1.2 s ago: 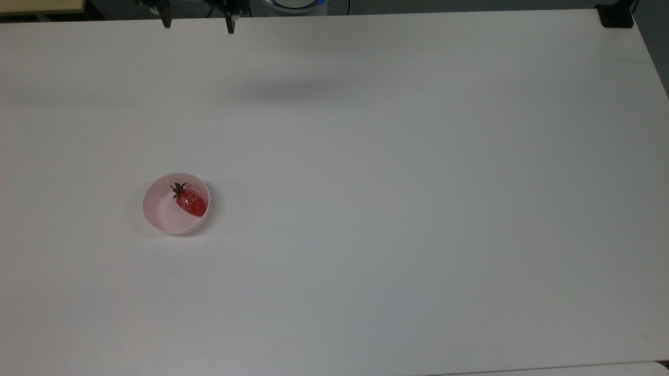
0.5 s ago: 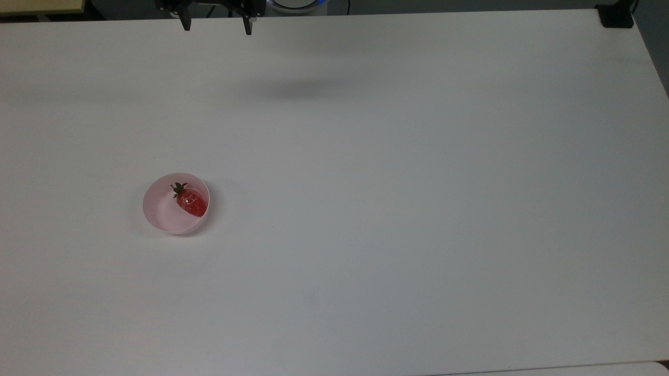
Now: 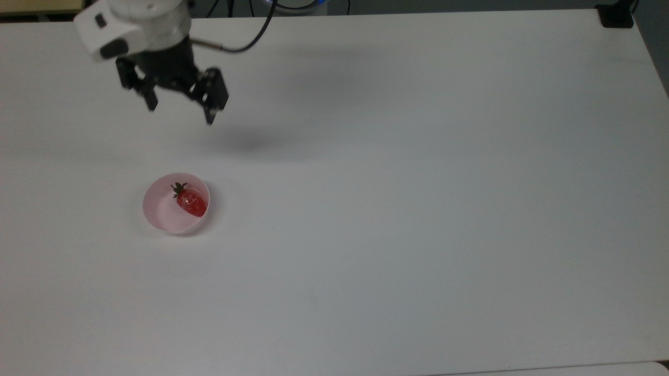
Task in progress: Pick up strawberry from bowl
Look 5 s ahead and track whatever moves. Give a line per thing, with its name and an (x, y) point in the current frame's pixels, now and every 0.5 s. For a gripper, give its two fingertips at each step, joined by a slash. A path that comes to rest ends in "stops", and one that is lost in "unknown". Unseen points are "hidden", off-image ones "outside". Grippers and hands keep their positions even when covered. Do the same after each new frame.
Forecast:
red strawberry: (189, 201) (189, 201) (189, 201) (187, 203) (185, 206) (181, 205) (152, 186) (82, 129) (72, 125) stops
gripper: (156, 104)/(209, 115) (134, 184)/(177, 196) (153, 199)/(190, 207) (168, 208)/(205, 208) (176, 210)/(197, 209) (177, 210)/(198, 210) (153, 199)/(175, 200) (77, 135)/(98, 137) (59, 131)/(86, 134) (46, 103)/(95, 111) (153, 36)/(210, 40)

